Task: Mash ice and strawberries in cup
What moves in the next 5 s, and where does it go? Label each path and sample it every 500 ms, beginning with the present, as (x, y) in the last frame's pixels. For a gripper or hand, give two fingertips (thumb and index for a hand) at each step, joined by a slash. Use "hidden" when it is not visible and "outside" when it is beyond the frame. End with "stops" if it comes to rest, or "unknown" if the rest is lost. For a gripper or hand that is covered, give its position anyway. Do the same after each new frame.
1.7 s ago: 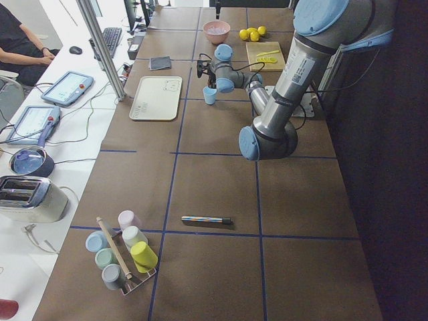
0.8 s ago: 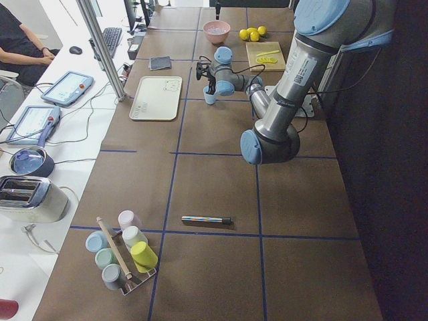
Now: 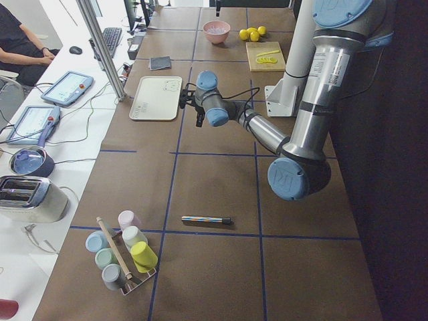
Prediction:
robot's left gripper: (197, 137)/(200, 125) (193, 191)/(198, 177) (194, 217)/(197, 202) (189, 222)/(191, 207) (191, 222)/(193, 207) (194, 224)/(195, 210) (194, 226)/(196, 212) (195, 227)/(196, 213) (195, 227)/(196, 214) (195, 227)/(196, 215) (196, 223)/(196, 217)

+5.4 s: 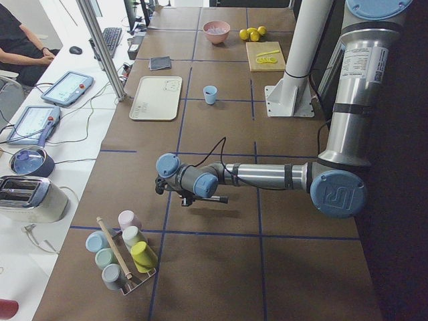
steel muddler with black tip: (204, 198) (206, 148) (209, 114) (212, 83) (212, 64) (207, 68) (207, 72) (208, 75) (210, 76) (211, 78) (212, 70)
robot's left gripper: (194, 202)/(194, 196) (195, 150)/(197, 144) (207, 100)/(210, 96) (208, 69)/(212, 67) (206, 55)/(210, 53) (202, 62)/(206, 60) (204, 66)/(208, 64) (205, 70)/(209, 68) (207, 72)/(211, 70) (208, 71)/(212, 69) (209, 59)/(213, 57)

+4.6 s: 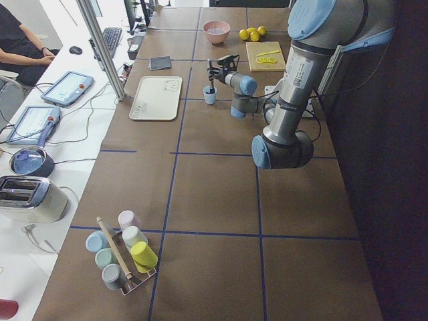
steel muddler with black tip: (211, 78) (213, 68) (214, 60) (209, 97) (204, 134) (205, 164) (209, 186) (213, 203) (214, 206) (215, 209) (215, 212)
robot's left gripper: (208, 69)/(212, 68) (209, 56)/(214, 54) (207, 58)/(211, 56) (194, 83)/(198, 80) (188, 129)/(191, 125) (196, 171)/(197, 166) (201, 197)/(202, 193) (203, 207)/(204, 202) (204, 212)/(205, 207) stops

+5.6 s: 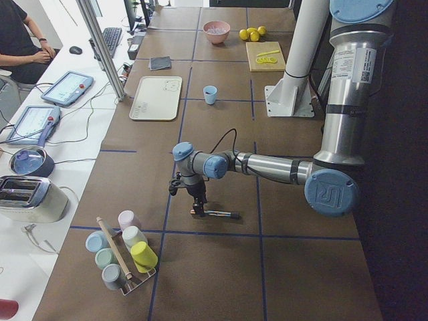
hand on the left: (47, 53)/(50, 58) (50, 64)/(52, 67) (53, 57)/(55, 61) (55, 47)/(57, 54) (58, 35)/(60, 44) (61, 23)/(63, 29) (64, 10)/(66, 15) outside outside outside outside
hand on the right: (49, 51)/(53, 57) (61, 46)/(64, 47) (61, 38)/(65, 41) (60, 31)/(64, 35) (60, 23)/(64, 29) (64, 16)/(67, 21) (68, 8)/(70, 12) outside outside outside outside
robot's left gripper: (204, 217)/(205, 204) (197, 208)/(199, 194) (183, 207)/(188, 187) (190, 222)/(193, 198) (197, 219)/(200, 195) (206, 221)/(209, 197) (207, 224)/(211, 200) (215, 224)/(217, 199) (221, 225)/(222, 201) stops

